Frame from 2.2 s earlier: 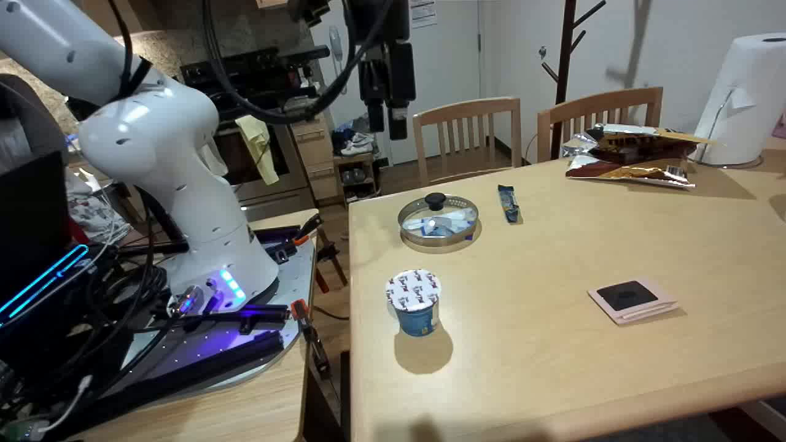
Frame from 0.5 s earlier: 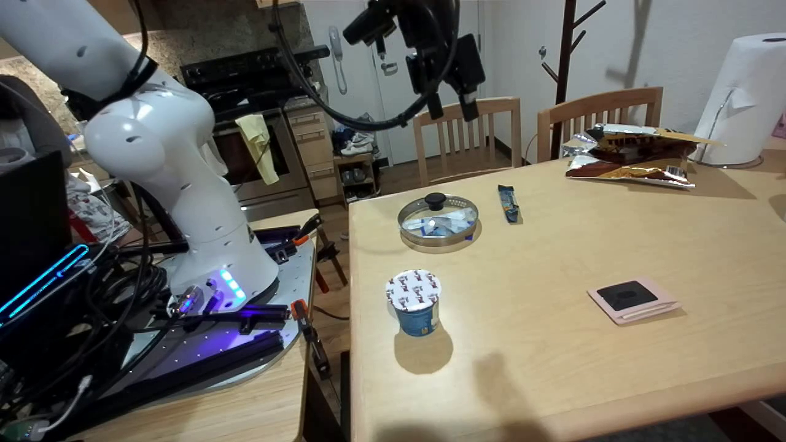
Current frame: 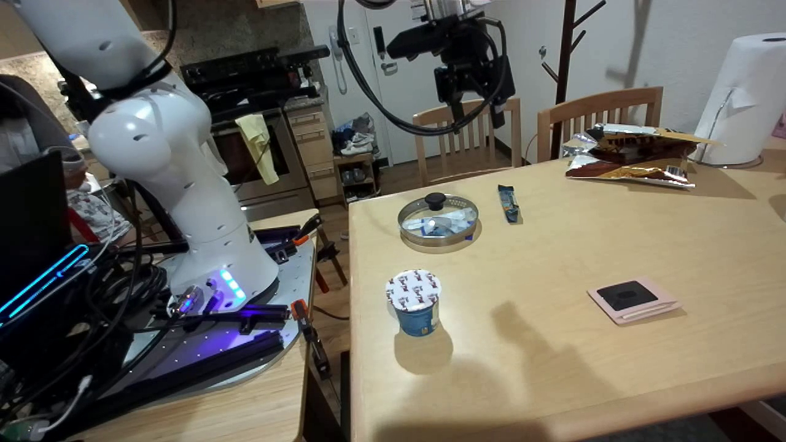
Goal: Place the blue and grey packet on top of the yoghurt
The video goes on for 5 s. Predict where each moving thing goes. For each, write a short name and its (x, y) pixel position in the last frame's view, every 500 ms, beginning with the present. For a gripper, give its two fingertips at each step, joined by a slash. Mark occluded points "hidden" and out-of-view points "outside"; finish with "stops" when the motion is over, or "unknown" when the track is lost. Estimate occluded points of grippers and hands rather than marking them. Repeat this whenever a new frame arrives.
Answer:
gripper: (497, 127)/(462, 125) (503, 126)/(465, 125) (508, 125)/(468, 124) (521, 141)/(481, 140) (531, 151)/(492, 150) (537, 169)/(499, 169) (531, 186)/(495, 185) (531, 188)/(496, 188) (540, 199)/(506, 200) (541, 200)/(507, 201) (531, 206)/(497, 204)

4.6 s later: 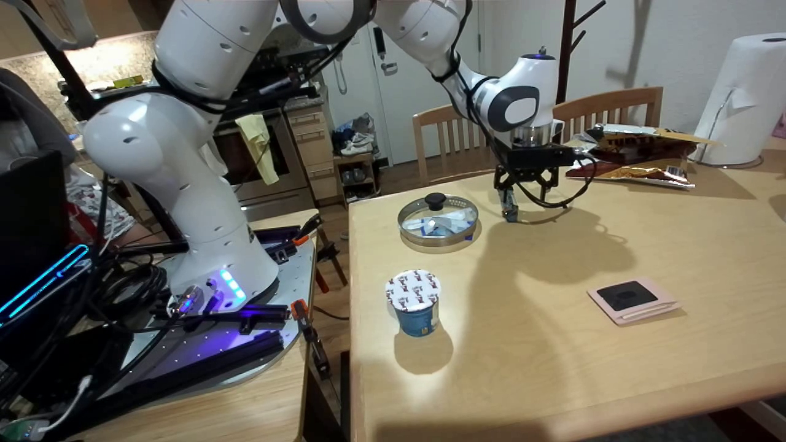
blue and grey packet: (508, 204) (509, 204) (509, 204) (511, 204) (513, 201) (519, 189) (516, 183) (512, 178) (496, 183) (471, 191) (463, 183)
gripper: (540, 200)/(506, 201) (528, 207)/(494, 204) (521, 210)/(496, 207) (514, 211)/(505, 210) (512, 211)/(512, 211) (521, 199)/(520, 199) (523, 186)/(523, 186) (513, 186)/(513, 185) (490, 193)/(490, 193) (463, 199)/(462, 199) (448, 196)/(448, 196)

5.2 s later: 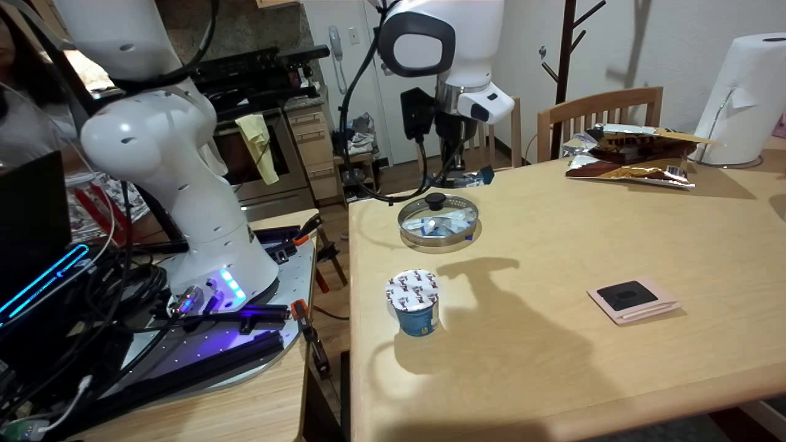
blue and grey packet: (461, 179) (461, 155) (461, 155) (455, 172) (447, 184) (444, 191) (437, 219) (418, 231) (418, 239) (417, 240) (409, 238)
gripper: (447, 187)/(446, 185) (453, 167)/(447, 156) (455, 164)/(454, 161) (447, 180)/(447, 179) (434, 189)/(434, 189) (433, 197)/(433, 196) (426, 226)/(426, 226) (405, 241)/(405, 241) (405, 248)/(405, 248) (405, 249)/(405, 249) (397, 247)/(398, 246)

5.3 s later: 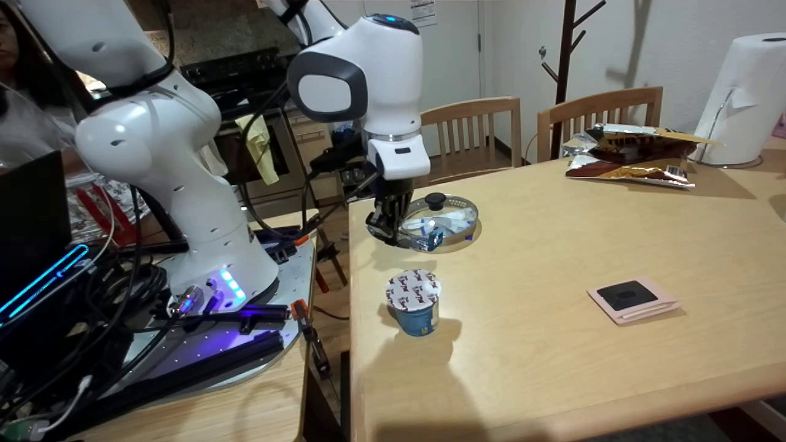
blue and grey packet: (404, 237) (407, 227) (412, 217) (415, 215) (417, 216) (420, 216) (410, 240) (412, 263) (424, 280) (423, 289) (428, 285)
gripper: (391, 244)/(391, 244) (386, 236)/(389, 234) (382, 238)/(395, 224) (384, 229)/(404, 206) (384, 229)/(405, 206) (389, 231)/(407, 218) (384, 246)/(390, 244) (387, 264)/(387, 264) (414, 282)/(414, 282) (406, 293)/(408, 292) (396, 295)/(419, 286)

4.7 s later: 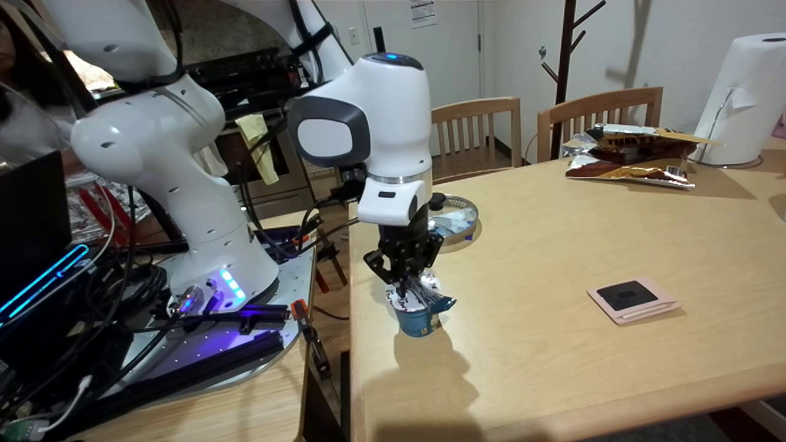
gripper: (401, 294)/(413, 290) (391, 295)/(423, 281) (380, 295)/(423, 277) (372, 293)/(416, 276) (379, 294)/(424, 274) (376, 297)/(421, 278) (385, 286)/(431, 268) (403, 243)/(443, 223) (427, 206)/(451, 191) (465, 168)/(471, 160) (469, 177)/(481, 174)

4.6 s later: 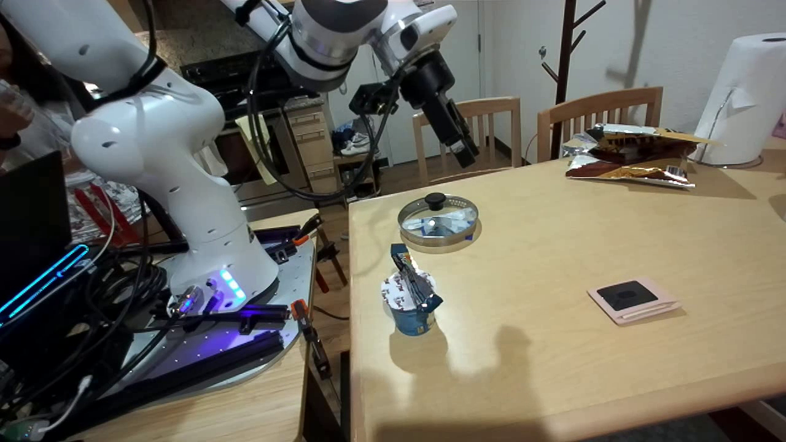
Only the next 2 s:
gripper: (470, 165)/(475, 157) (464, 186)/(477, 184) (461, 206)/(465, 203) (477, 209)/(467, 202) (476, 211)/(466, 202)

